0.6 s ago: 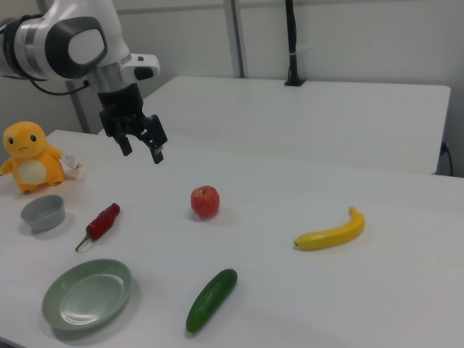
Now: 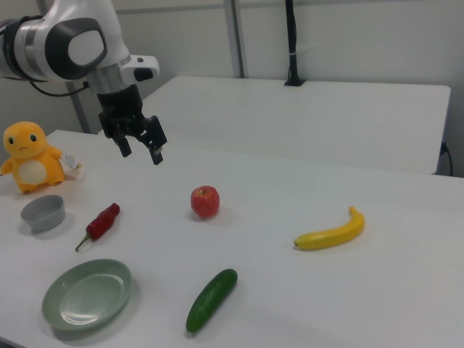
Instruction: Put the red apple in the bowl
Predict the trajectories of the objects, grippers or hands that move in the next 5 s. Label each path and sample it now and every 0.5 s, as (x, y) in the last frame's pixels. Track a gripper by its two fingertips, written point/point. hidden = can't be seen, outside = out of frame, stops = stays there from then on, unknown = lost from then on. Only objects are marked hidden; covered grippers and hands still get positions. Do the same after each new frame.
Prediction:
red apple: (205, 202) (205, 202) (205, 202) (205, 202) (205, 202) (199, 192) (192, 181) (142, 177) (85, 175) (40, 177) (38, 195)
gripper: (158, 162)/(129, 156) (176, 162)/(149, 155) (196, 176)/(172, 168) (207, 184)/(183, 176) (212, 193)/(189, 185) (215, 203)/(197, 197) (206, 185)/(188, 179) (137, 171)/(118, 166) (67, 169)/(46, 167) (44, 176)/(22, 176) (46, 196)/(24, 197)

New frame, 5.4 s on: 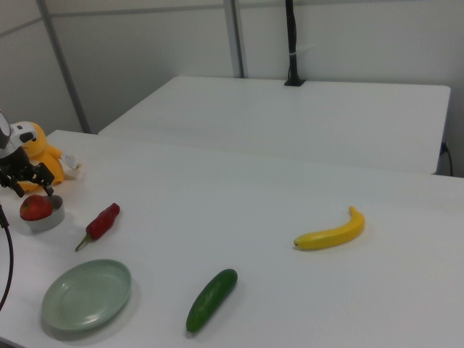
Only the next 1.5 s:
red apple: (36, 208) (40, 208) (43, 207) (46, 207)
gripper: (49, 194)/(22, 195) (54, 192)/(28, 193) (82, 166)/(60, 165) (153, 156)/(129, 146)

